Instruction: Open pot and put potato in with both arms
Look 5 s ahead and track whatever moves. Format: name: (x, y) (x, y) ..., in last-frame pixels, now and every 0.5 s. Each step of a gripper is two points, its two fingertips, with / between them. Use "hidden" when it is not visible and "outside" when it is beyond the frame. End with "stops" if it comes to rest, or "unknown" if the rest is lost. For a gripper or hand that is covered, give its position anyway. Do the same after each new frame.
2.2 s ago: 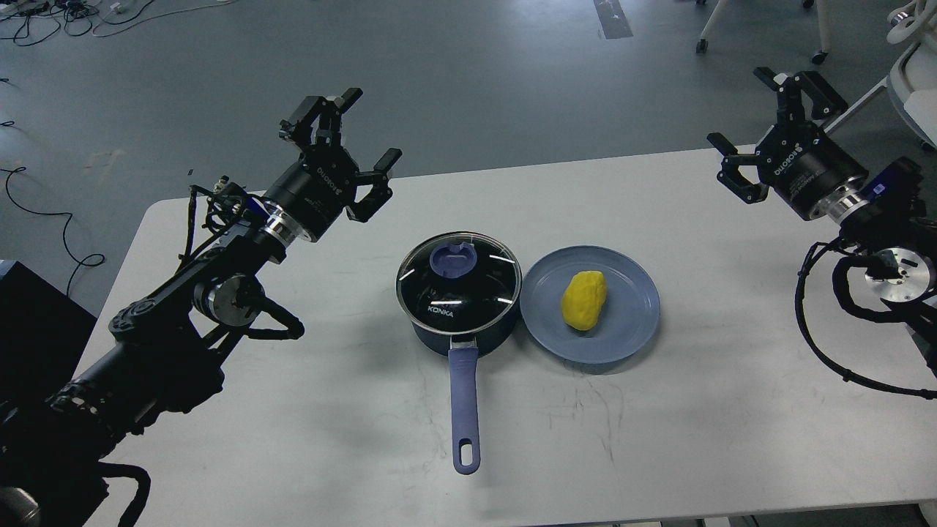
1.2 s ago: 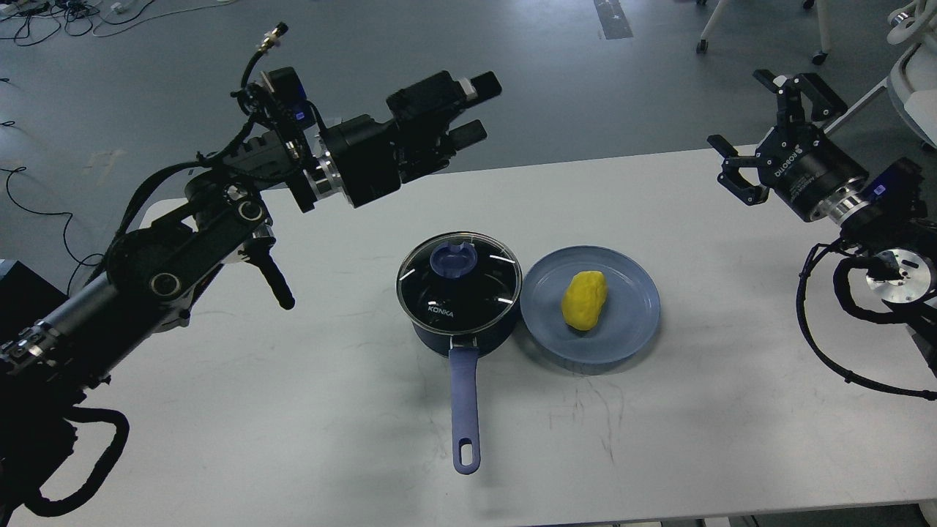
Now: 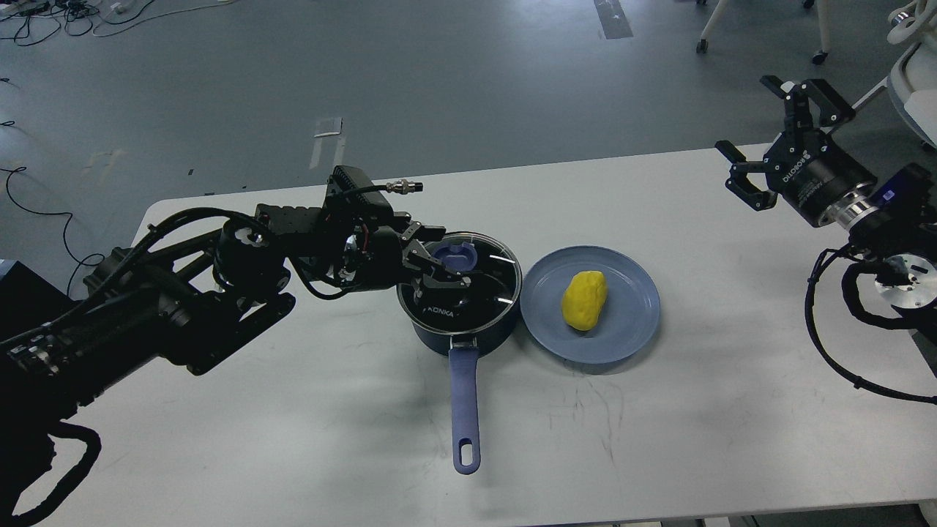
glass lid with blue knob: (458, 281) (458, 281) (458, 281) (457, 277) (433, 254) (339, 286) (263, 311) (263, 321) (268, 330) stops
robot's left gripper: (484, 283)/(450, 242) (482, 283)/(448, 245) (483, 288)/(451, 251) (480, 277)/(463, 257) (451, 240)/(433, 219) (336, 265)/(316, 247) (284, 305)/(261, 289) (287, 317)/(262, 301) (286, 327)/(258, 311) (292, 331)/(250, 309) (319, 177)/(295, 203)
robot's right gripper: (764, 77)/(718, 139) (764, 77)/(719, 138) (764, 78)/(719, 139) (764, 81)/(719, 142) (766, 80)/(720, 141) (772, 81)/(726, 143) (771, 86)/(726, 146) (772, 88)/(727, 149) (772, 88)/(727, 149) (772, 88)/(727, 149) (792, 75)/(746, 138)

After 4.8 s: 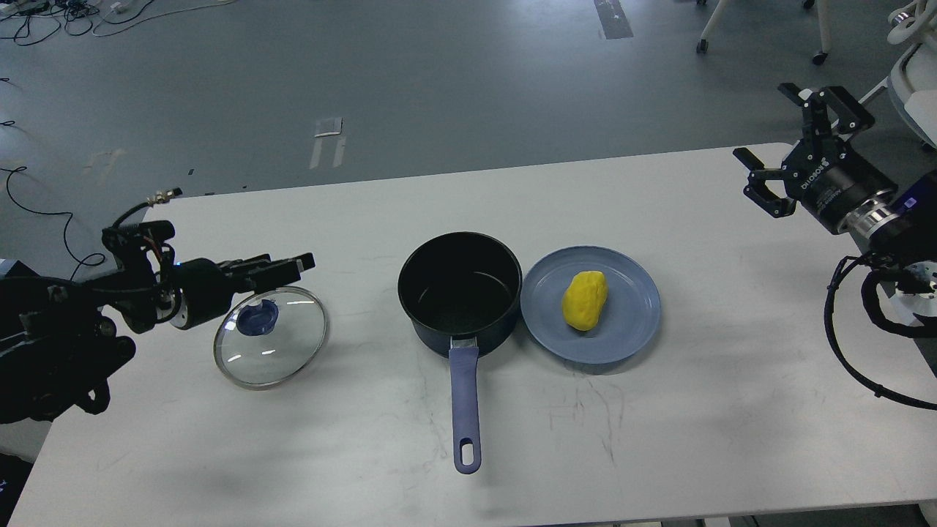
yellow potato: (584, 300) (584, 300) (584, 300) (584, 300) (584, 300) (584, 300) (584, 300) (584, 300) (584, 300) (583, 295) (561, 275)
robot's left gripper: (316, 262)/(278, 263) (324, 73)/(335, 127) (332, 46)/(355, 107) (331, 37)/(356, 99) (333, 28)/(359, 92) (332, 27)/(358, 90) (331, 26)/(358, 90) (325, 23)/(352, 87) stops
robot's right gripper: (783, 85)/(737, 146) (765, 33)/(737, 103) (587, 148)/(625, 160) (594, 232)/(645, 227) (564, 281)/(615, 269) (574, 292)/(625, 282) (566, 299)/(616, 288) (565, 308)/(615, 297) (561, 308)/(610, 297) (568, 308)/(595, 302) (571, 303)/(594, 298)

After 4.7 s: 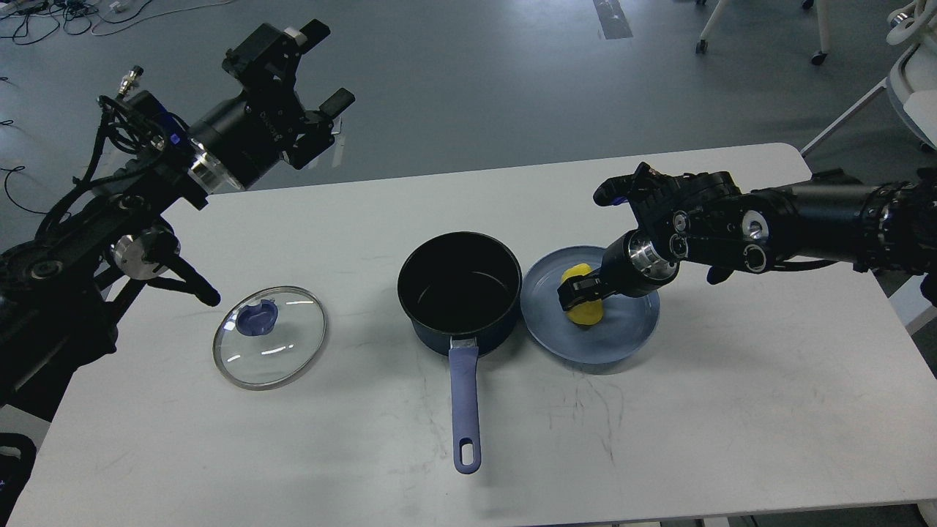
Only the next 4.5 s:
yellow potato: (583, 294) (546, 261) (509, 229) (480, 250) (485, 255) (489, 261) (492, 267) (467, 309) (448, 317) (445, 315)
robot's left gripper: (322, 23)/(350, 87) (322, 24)/(350, 88) (320, 21)/(349, 85) (312, 19)/(340, 84) (310, 21)/(339, 85) (311, 22)/(340, 86) (311, 23)/(340, 87) (312, 23)/(341, 87) (314, 22)/(342, 87) (348, 11)/(366, 75)
robot's right gripper: (569, 308)/(592, 303) (578, 282)/(600, 277) (507, 230)/(530, 220) (450, 286)/(470, 272) (468, 262)/(489, 248) (480, 282)/(502, 270) (474, 291)/(516, 268) (472, 284)/(516, 261) (435, 214)/(485, 202) (627, 26)/(635, 88)

